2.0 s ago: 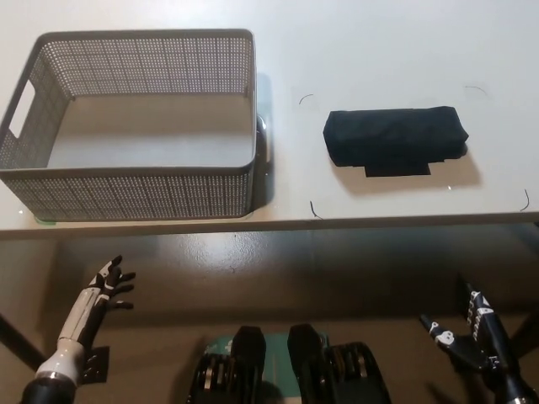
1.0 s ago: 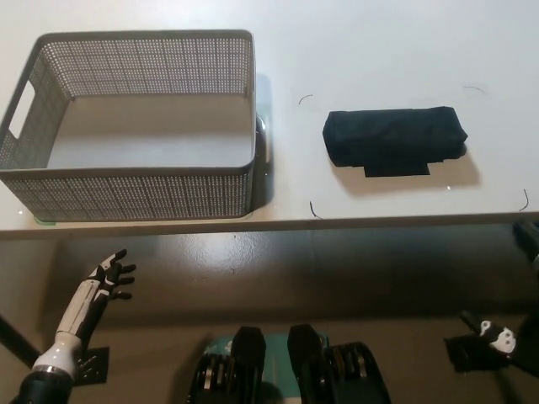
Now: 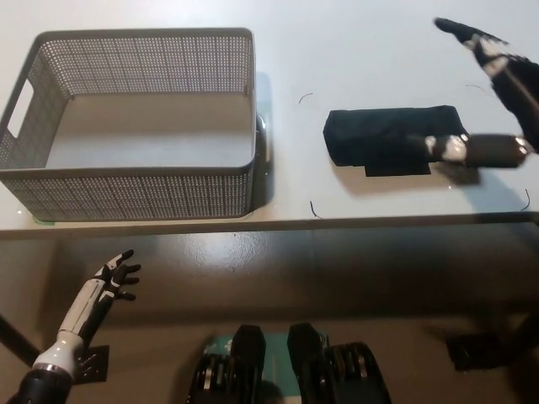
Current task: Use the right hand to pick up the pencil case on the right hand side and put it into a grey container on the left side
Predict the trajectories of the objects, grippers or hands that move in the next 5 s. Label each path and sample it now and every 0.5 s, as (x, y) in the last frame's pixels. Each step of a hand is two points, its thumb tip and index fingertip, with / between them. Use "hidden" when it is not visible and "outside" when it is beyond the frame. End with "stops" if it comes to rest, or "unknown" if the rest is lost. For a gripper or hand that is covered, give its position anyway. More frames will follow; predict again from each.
black fabric pencil case: (395, 136) (395, 136) (395, 136) (395, 136) (390, 136) (387, 137) (387, 137) (388, 136) (393, 129) (394, 120) (381, 72)
left robot hand: (125, 266)/(132, 252) (123, 269)/(133, 255) (125, 276)/(135, 263) (128, 280)/(138, 267) (131, 280)/(141, 267) (134, 271)/(143, 258) (137, 258)/(146, 244) (139, 249)/(147, 234) (141, 247)/(152, 232) stops
right robot hand: (408, 141)/(436, 21) (386, 128)/(406, 47) (379, 132)/(397, 73) (378, 141)/(398, 89) (370, 148)/(389, 102) (364, 152)/(383, 108) (364, 152)/(383, 109) (365, 145)/(387, 107) (373, 132)/(393, 98) (378, 119)/(399, 88) (367, 64)/(387, 44)

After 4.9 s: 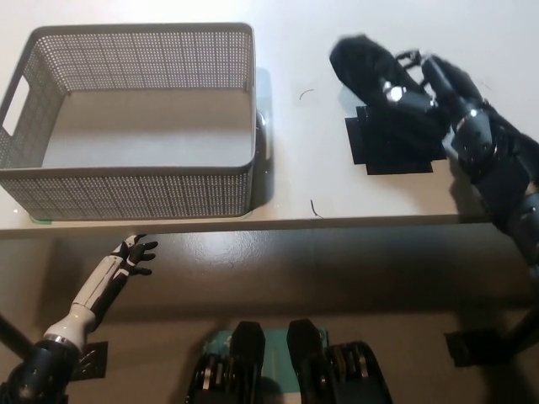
black fabric pencil case: (390, 91) (335, 12) (241, 3) (157, 29) (145, 97) (126, 115) (115, 126) stops
left robot hand: (141, 246)/(150, 231) (141, 248)/(151, 234) (149, 255)/(161, 241) (171, 262)/(183, 248) (187, 261)/(199, 249) (193, 265)/(204, 254) (195, 276)/(206, 267) (188, 294)/(201, 286) (175, 305)/(190, 300) (152, 297)/(166, 293) (143, 295)/(160, 292)
right robot hand: (376, 85)/(395, 58) (321, 0)/(344, 0) (230, 0)/(251, 0) (139, 12)/(160, 2) (145, 75)/(160, 9) (176, 115)/(189, 43) (212, 155)/(224, 78) (273, 183)/(289, 99) (347, 205)/(374, 104) (415, 291)/(447, 207) (424, 348)/(458, 289)

